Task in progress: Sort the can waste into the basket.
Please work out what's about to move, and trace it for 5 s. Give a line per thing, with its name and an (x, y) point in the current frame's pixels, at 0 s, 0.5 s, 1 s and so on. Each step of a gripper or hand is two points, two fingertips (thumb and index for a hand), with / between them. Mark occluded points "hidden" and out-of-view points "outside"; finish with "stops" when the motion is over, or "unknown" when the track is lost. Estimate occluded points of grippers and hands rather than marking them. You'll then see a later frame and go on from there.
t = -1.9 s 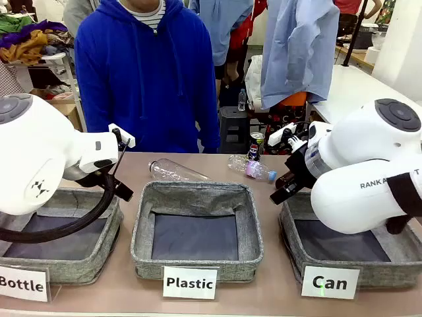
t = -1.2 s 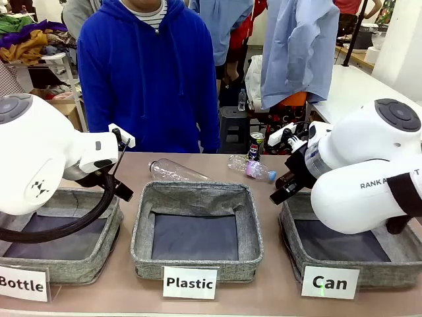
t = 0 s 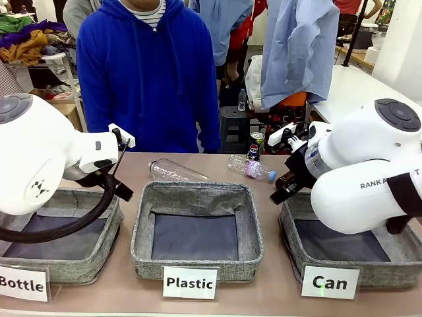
small plastic bottle with pink label: (251, 168) (251, 168) (251, 168) (251, 168) (251, 168) (251, 168) (247, 167) (235, 152) (193, 175) (164, 217) (189, 232)
hand on the right: outside outside outside (214, 149)/(218, 151) (217, 153)/(227, 150) (232, 170)/(250, 167) (234, 171)/(255, 173) (221, 152)/(239, 154) (179, 171)/(185, 177) (150, 194)/(152, 205) (158, 164)/(159, 172)
robot's left gripper: (131, 202)/(107, 187) (140, 188)/(115, 177) (25, 138)/(26, 148) outside outside outside stops
robot's right gripper: (295, 184)/(273, 201) (283, 181)/(260, 189) (371, 124)/(375, 97) outside outside outside (353, 143)/(327, 139) (374, 151)/(352, 144) (401, 164)/(384, 159) (334, 158)/(316, 162) (300, 142)/(287, 156)

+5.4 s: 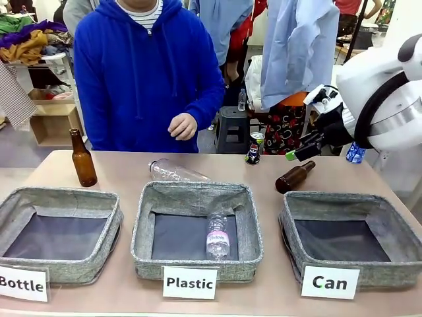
brown glass bottle: (295, 177) (295, 177) (295, 177) (295, 177) (295, 177) (295, 177) (295, 177) (295, 177) (278, 170) (235, 153) (192, 136)
hand on the right: (169, 130)/(172, 135) (180, 138)/(183, 142) (190, 145)/(193, 149) (200, 153)/(204, 157) (208, 143)/(212, 147) (225, 130)/(228, 132) (262, 130)/(268, 131) (288, 159)/(303, 165) (265, 167)/(285, 178) (225, 149)/(237, 160) (185, 132)/(189, 141)
robot's right gripper: (300, 144)/(287, 158) (296, 131)/(287, 146) (290, 129)/(284, 142) (280, 139)/(272, 150) (270, 149)/(263, 158) (287, 142)/(279, 151) (374, 149)/(366, 159) outside outside outside outside/(412, 130)

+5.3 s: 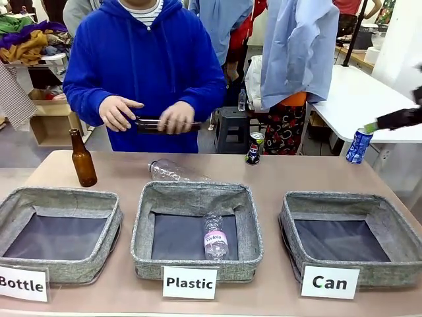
brown glass bottle: (166, 125) (142, 123) (133, 112) (84, 101) (17, 192) (24, 229) (32, 231) stops
black Pepsi can: (255, 149) (255, 149) (255, 149) (255, 149) (255, 149) (255, 149) (254, 148) (259, 144) (284, 149) (323, 176) (363, 204)
hand on the left: (143, 106)/(135, 119) (136, 115)/(136, 135) (129, 103)/(130, 125) (84, 96)/(77, 117) (35, 186)/(3, 196) (40, 217)/(4, 226) (30, 189)/(5, 201) (52, 128)/(47, 139) (108, 101)/(115, 112) outside outside
hand on the right: (161, 122)/(160, 130) (137, 117)/(137, 128) (144, 116)/(151, 125) (179, 139)/(184, 143) (199, 154)/(205, 158) (205, 155)/(209, 161) (206, 156)/(210, 161) outside outside outside outside
robot's right gripper: (386, 128)/(365, 129) (319, 130)/(302, 138) (283, 143)/(272, 153) (270, 146)/(261, 155) (260, 147)/(253, 156) (253, 145)/(247, 151) (251, 147)/(247, 151) (248, 142)/(246, 145) (276, 139)/(275, 142) (341, 183)/(340, 191) (377, 199)/(376, 216)

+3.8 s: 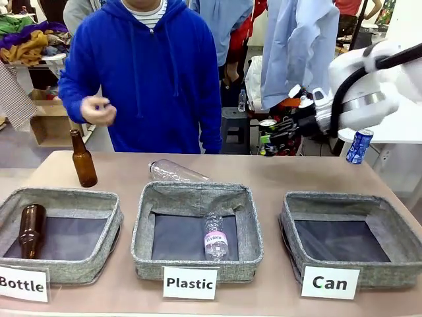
brown glass bottle: (83, 160) (83, 160) (83, 160) (83, 160) (83, 160) (83, 160) (83, 160) (83, 160) (83, 160) (76, 158) (68, 156)
black Pepsi can: (268, 138) (307, 165) (347, 193) (375, 220) (356, 244) stops
hand on the left: (108, 101)/(115, 112) outside outside outside outside (130, 111)/(134, 120) (101, 100)/(86, 104) (98, 138)/(69, 151) (97, 164)/(75, 166) (90, 166)/(69, 168) (82, 164)/(58, 170)
robot's right gripper: (259, 138)/(257, 142) (312, 160)/(310, 166) (371, 201)/(370, 209) (382, 194)/(379, 217) (379, 187)/(374, 207) (413, 144)/(408, 138) outside outside outside outside outside

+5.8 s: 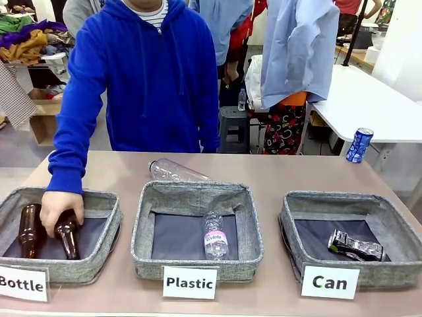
brown glass bottle: (67, 232) (61, 232) (57, 231) stops
blue drink can: (359, 146) (359, 146) (359, 146) (359, 146) (359, 146) (359, 146) (359, 146) (360, 145) (365, 141) (373, 148) (381, 158)
hand on the left: (81, 223)/(52, 236) (79, 193)/(50, 206) (95, 137)/(86, 147) (119, 122)/(121, 131) outside outside outside outside outside outside outside
hand on the right: outside outside outside outside outside outside outside outside (169, 154)/(177, 160) (171, 163)/(179, 169) (173, 175)/(182, 179)
robot's right gripper: outside (421, 147)/(412, 156) (390, 156)/(386, 170) (377, 148)/(372, 162) (371, 143)/(366, 158) (365, 144)/(362, 159) (365, 142)/(359, 155) (358, 138)/(354, 143) (355, 135)/(353, 138) (360, 121)/(360, 121) (359, 151)/(359, 151)

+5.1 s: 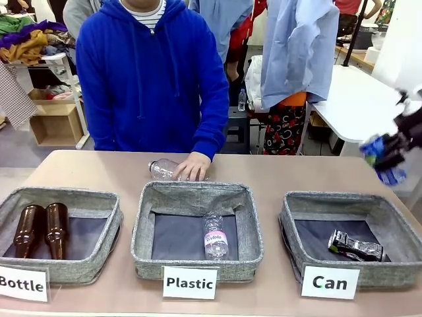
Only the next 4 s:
large clear plastic bottle: (179, 174) (181, 144) (172, 167) (172, 213) (174, 228) stops
blue drink can: (382, 160) (390, 203) (389, 209) (368, 222) (351, 228) (344, 225) (339, 223) stops
hand on the right: (173, 177)/(182, 182) (180, 145)/(191, 154) (168, 160)/(192, 183) (163, 196)/(200, 221) (183, 193)/(215, 210) (215, 168)/(231, 177) (239, 148)/(243, 151) outside outside
robot's right gripper: (358, 169)/(358, 169) (371, 219)/(371, 219) (367, 205)/(384, 225) (362, 207)/(376, 224) (359, 204)/(378, 225) (376, 158)/(408, 158) (390, 125)/(415, 107) (391, 127)/(420, 110) (392, 127)/(421, 110)

